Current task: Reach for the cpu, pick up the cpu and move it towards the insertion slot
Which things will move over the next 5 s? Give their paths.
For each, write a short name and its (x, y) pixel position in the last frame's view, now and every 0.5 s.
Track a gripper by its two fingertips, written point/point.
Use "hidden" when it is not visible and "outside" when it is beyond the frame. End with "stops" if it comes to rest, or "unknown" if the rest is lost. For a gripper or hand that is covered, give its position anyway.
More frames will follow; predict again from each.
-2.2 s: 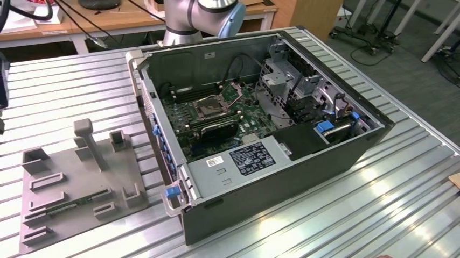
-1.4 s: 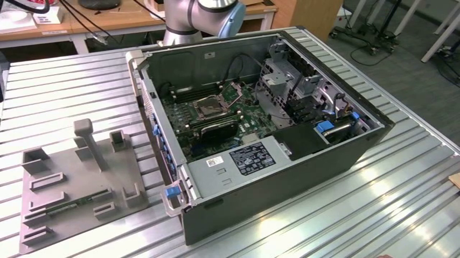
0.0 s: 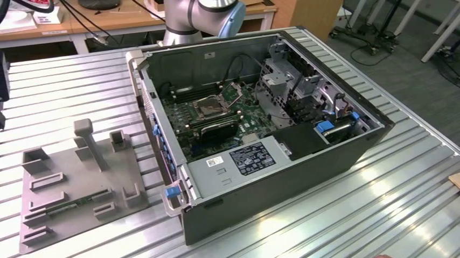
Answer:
gripper: (15, 142)/outside (15, 142)/outside (18, 141)/outside (23, 140)/outside (27, 139)/outside (27, 139)/outside (32, 138)/outside (39, 136)/(1, 146) (43, 135)/(6, 145) stops

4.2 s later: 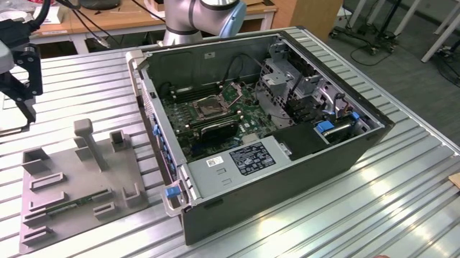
square silver CPU: (8, 121) (8, 123) (8, 124) (8, 126) (10, 127) (13, 128) (16, 129) (19, 129) (23, 129) (29, 128) (34, 127)
gripper: (43, 135)/(6, 145) (43, 136)/(6, 146) (43, 138)/(6, 148) (44, 140)/(6, 150) (44, 140)/(6, 150) (44, 142)/(6, 153) (45, 145)/(7, 155) (52, 143)/(15, 153) (60, 141)/(23, 151) (65, 139)/(29, 149) (67, 139)/(31, 149)

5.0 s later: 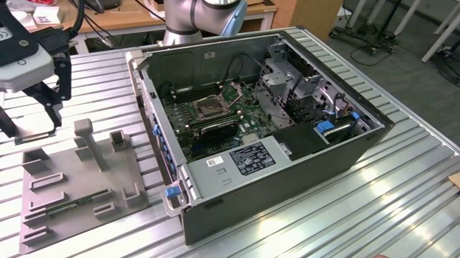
square silver CPU: (34, 127) (36, 127) (39, 127) (41, 127) (48, 126) (58, 124) (70, 122) (81, 120) (91, 118) (99, 116) (108, 114)
gripper: (67, 139)/(31, 149) (69, 138)/(34, 148) (72, 138)/(36, 147) (73, 138)/(38, 148) (77, 139)/(42, 149) (87, 138)/(53, 147) (98, 135)/(65, 144) (106, 133)/(74, 142) (115, 130)/(84, 139) (122, 128)/(92, 137) (130, 126)/(100, 135)

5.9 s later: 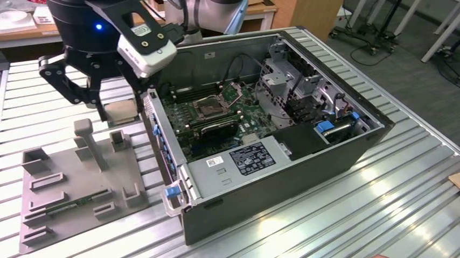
square silver CPU: (121, 111) (128, 110) (134, 109) (140, 107) (146, 106) (153, 105) (161, 103) (168, 101) (175, 99) (183, 98) (189, 97)
gripper: (142, 123)/(114, 131) (148, 121)/(120, 129) (154, 120)/(126, 127) (159, 118)/(132, 126) (165, 116)/(138, 124) (171, 115)/(144, 123) (178, 113)/(152, 120) (184, 111)/(159, 118) (191, 109)/(166, 116) (198, 107)/(174, 114) (202, 106)/(179, 113)

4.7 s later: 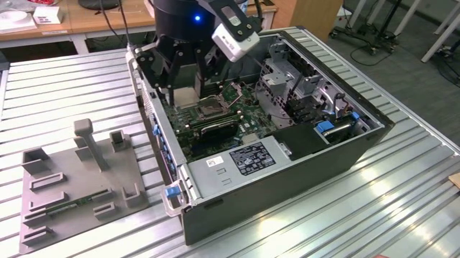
square silver CPU: (185, 97) (191, 96) (193, 95) (195, 95) (201, 93) (204, 92) (207, 91) (208, 90) stops
gripper: (199, 107)/(176, 114) (204, 106)/(181, 112) (206, 105)/(182, 112) (207, 105)/(184, 111) (213, 103)/(190, 110) (216, 102)/(194, 108) (219, 100)/(197, 106) (221, 98)/(199, 104) stops

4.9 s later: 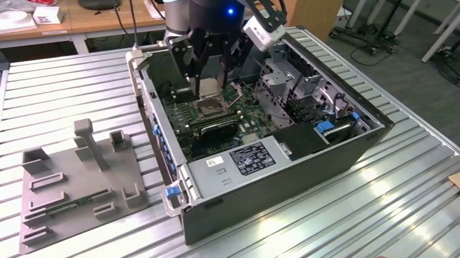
square silver CPU: (208, 87) (210, 86) (211, 85) (212, 84) (213, 83) (212, 81) (211, 80) (211, 80) (211, 79) (210, 76) (208, 73)
gripper: (220, 96)/(199, 102) (222, 94)/(200, 100) (223, 93)/(202, 99) (225, 91)/(204, 97) (224, 91)/(203, 96) (223, 89)/(202, 94) (223, 88)/(202, 94) (223, 88)/(202, 94) (222, 87)/(201, 92) (221, 84)/(201, 89) (219, 81)/(199, 86)

